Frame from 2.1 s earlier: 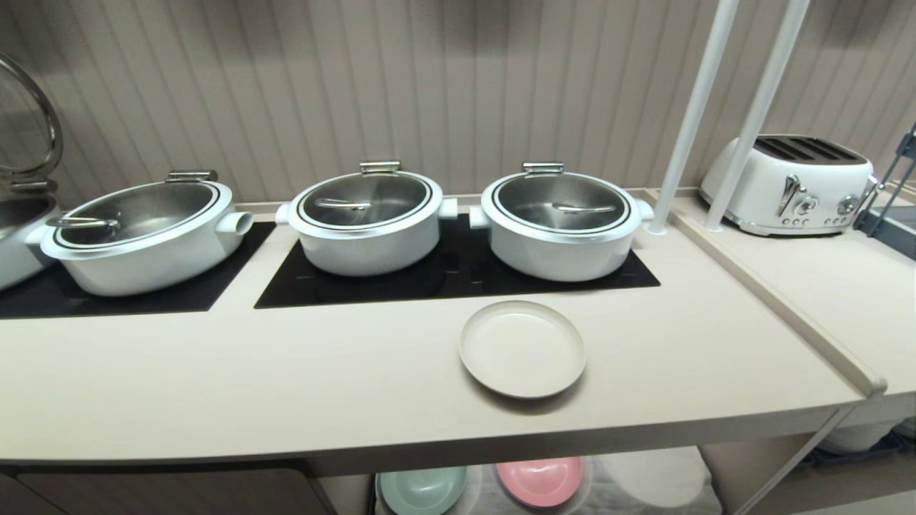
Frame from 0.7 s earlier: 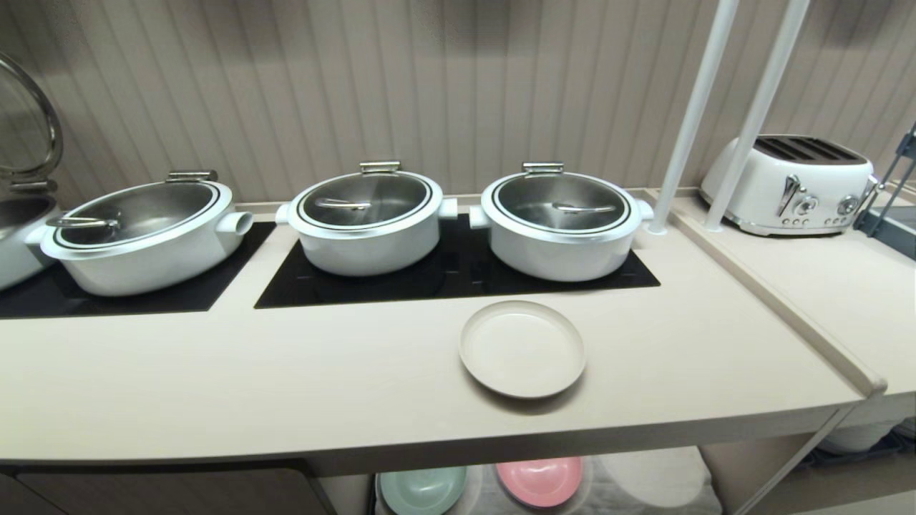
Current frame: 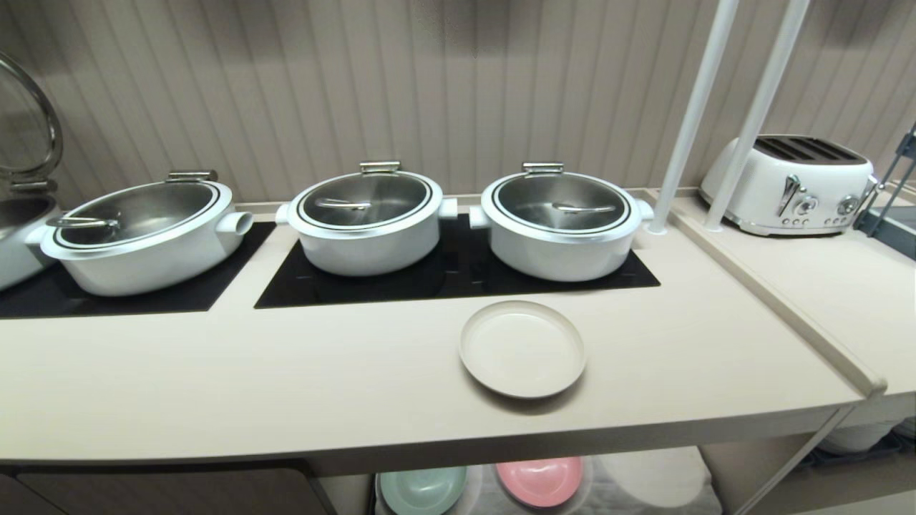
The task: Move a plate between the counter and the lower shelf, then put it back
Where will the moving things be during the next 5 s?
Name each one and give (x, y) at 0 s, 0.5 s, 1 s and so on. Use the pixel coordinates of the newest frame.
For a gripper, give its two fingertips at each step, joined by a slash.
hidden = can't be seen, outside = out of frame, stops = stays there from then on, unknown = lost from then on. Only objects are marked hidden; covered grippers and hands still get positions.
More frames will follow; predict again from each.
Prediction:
beige plate: (522, 349) (522, 349) (513, 353) (458, 355) (397, 354) (360, 352) (331, 351) stops
robot's left gripper: outside outside outside outside outside outside outside outside outside outside (35, 391)/(38, 390)

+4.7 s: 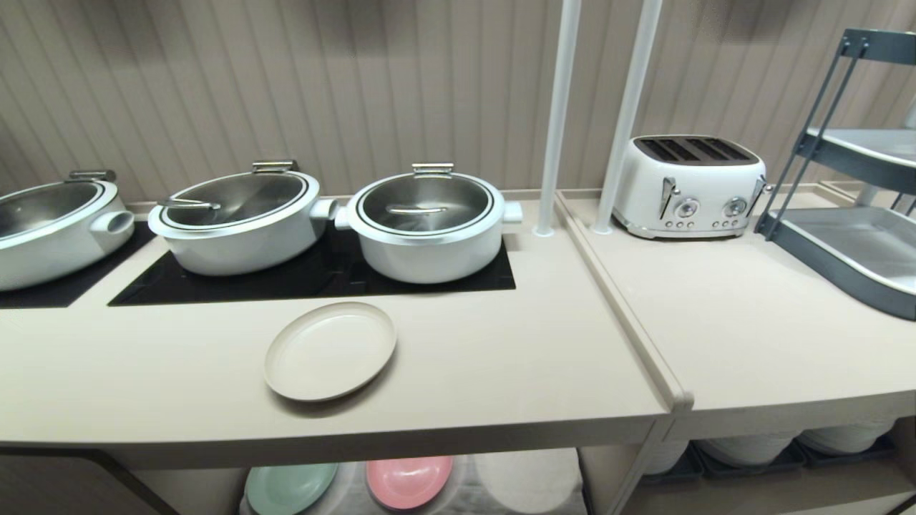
robot's left gripper: outside (78, 361)/(81, 361) (167, 349)/(170, 348) (224, 333)/(226, 331) (231, 345)/(270, 319) (232, 354)/(287, 320) (233, 368)/(294, 335) (233, 373)/(295, 344) (234, 368)/(298, 344) (238, 366)/(303, 345) (243, 369)/(306, 350)

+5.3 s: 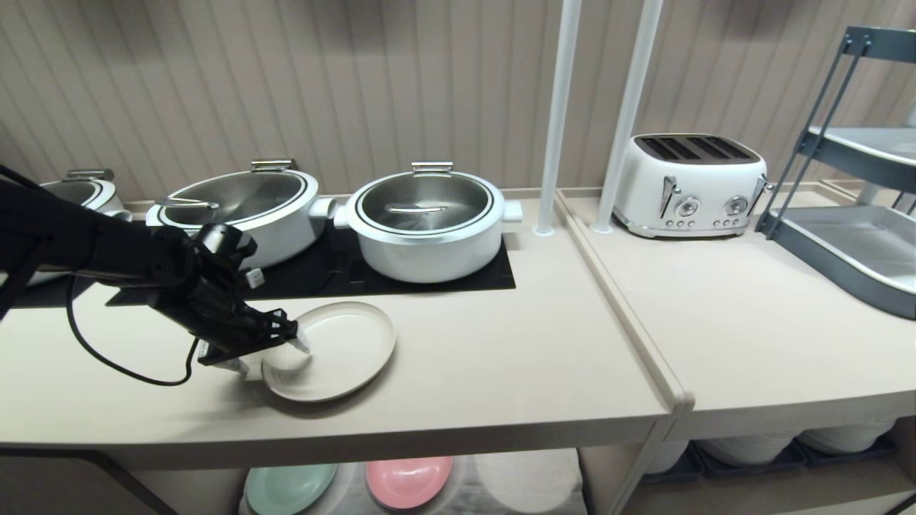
beige plate: (331, 351) (334, 349) (338, 348) (338, 347) (334, 359) (321, 379) (302, 413) (294, 448) (289, 482) (289, 493) (290, 495)
robot's left gripper: (244, 370)/(307, 350) (262, 364)/(298, 353) (278, 358)/(282, 356) (276, 354)/(280, 353) (267, 369)/(272, 367) (251, 388)/(255, 386) (223, 424)/(228, 421) (189, 481)/(195, 478) outside outside outside

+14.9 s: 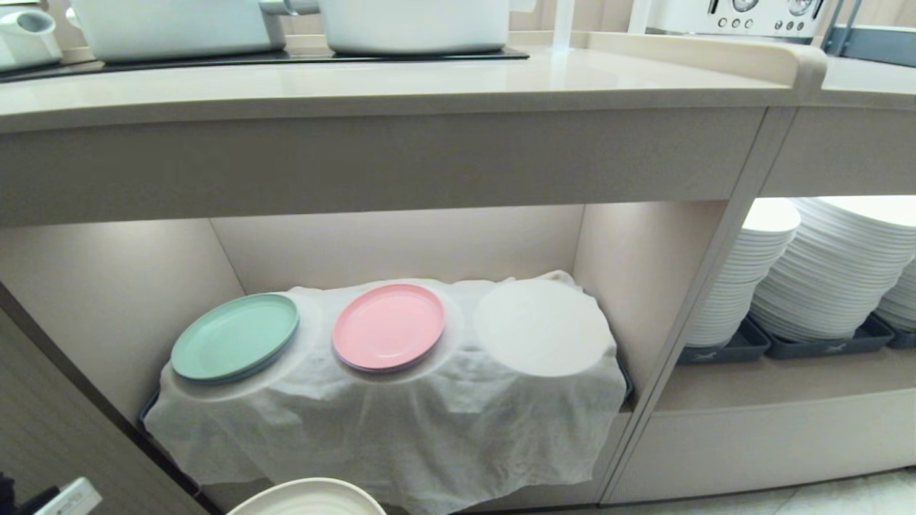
beige plate: (308, 508) (308, 508) (308, 508) (308, 508) (308, 509) (308, 509) (308, 509) (307, 508) (306, 508) (312, 501) (320, 484)

